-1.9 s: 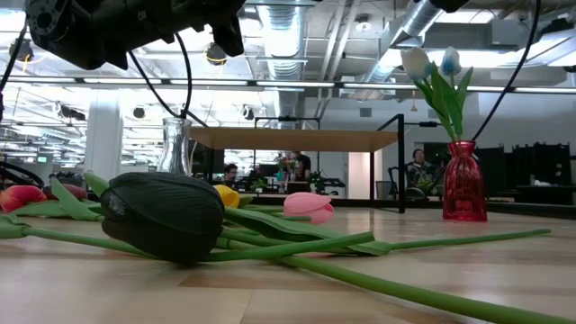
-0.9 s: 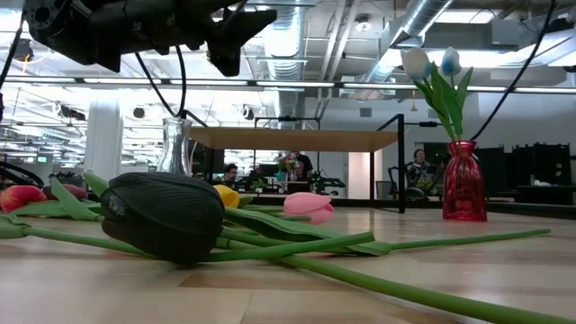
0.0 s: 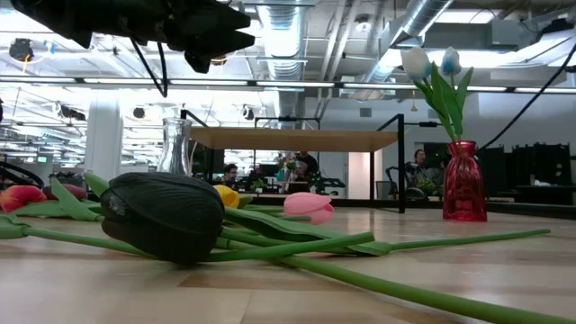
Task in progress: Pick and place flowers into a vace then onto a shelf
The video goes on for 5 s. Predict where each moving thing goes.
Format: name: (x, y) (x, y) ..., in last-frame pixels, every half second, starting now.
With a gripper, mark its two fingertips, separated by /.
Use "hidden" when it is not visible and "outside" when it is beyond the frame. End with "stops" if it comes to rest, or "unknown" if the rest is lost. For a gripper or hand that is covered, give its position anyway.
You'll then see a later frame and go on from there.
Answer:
purple flower bunch: hidden (436, 22) (446, 28) (456, 34) (466, 40) (465, 45) (464, 52) (463, 59) (457, 69) (454, 76) (453, 85)
robot's right gripper: outside outside (464, 9)/(464, 9) (464, 33)/(464, 34) (457, 36)/(457, 36) (455, 36)/(455, 36) (459, 62)/(459, 62) (458, 65)/(458, 65) (449, 84)/(449, 84) (447, 90)/(447, 90) (443, 91)/(450, 91)

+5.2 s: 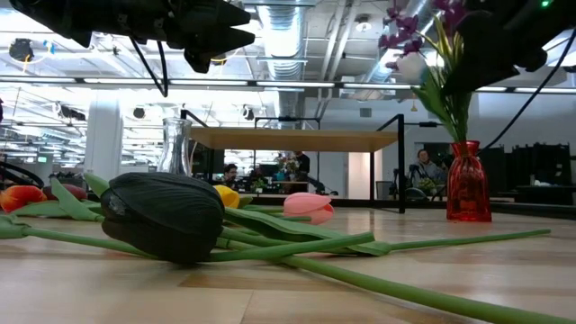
robot's left gripper: (255, 35)/(251, 18) (255, 35)/(251, 18) (251, 18)/outside outside outside outside outside outside outside stops
robot's right gripper: (442, 93)/(453, 93) (451, 89)/(460, 91) (489, 87)/(488, 93) (542, 68)/(528, 79) outside outside outside/(374, 22) (284, 49)/(287, 60) (283, 68)/(286, 76) (291, 110)/(300, 116) (287, 108)/(296, 113)

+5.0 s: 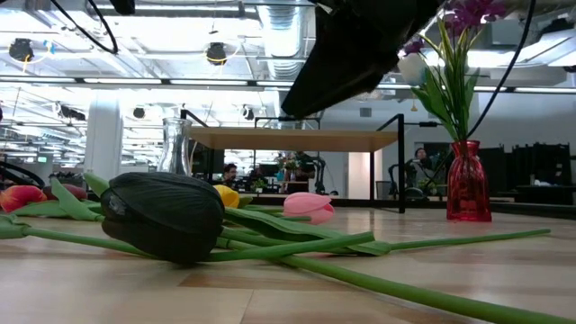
pink tulip: (236, 210) (236, 210) (236, 210) (237, 211) (238, 211) (240, 211) (242, 211) (242, 212) (244, 191) (252, 137) (260, 83)
yellow tulip: (187, 202) (187, 202) (187, 202) (187, 202) (188, 202) (189, 202) (190, 202) (190, 202) (193, 186) (202, 147) (210, 107)
red tulip: (76, 206) (76, 206) (76, 206) (76, 206) (76, 206) (76, 206) (76, 206) (77, 206) (76, 206) (70, 206) (64, 205)
robot's right gripper: (287, 108)/(296, 113) (281, 68)/(287, 74) (272, 159)/(281, 152) (274, 199)/(283, 187) (277, 204)/(283, 194) (279, 202)/(281, 199) (281, 202)/(282, 201) (282, 217)/(284, 213) (285, 220)/(285, 219) (293, 192)/(293, 192) (296, 99)/(296, 99)

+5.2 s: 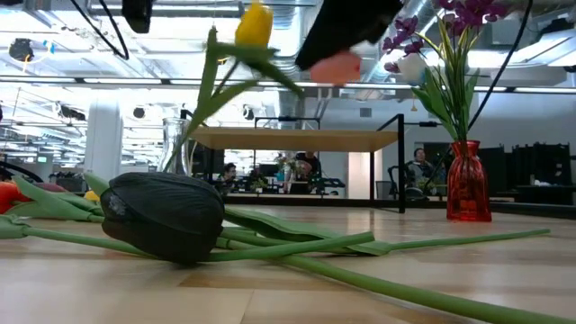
yellow tulip: (213, 92) (229, 47) (410, 168) (470, 213) (481, 223) stops
robot's left gripper: outside outside outside outside outside outside (204, 15)/outside (208, 39)/(198, 26) (210, 4)/outside outside outside
robot's right gripper: (301, 65)/(301, 65) outside outside outside outside outside outside outside outside stops

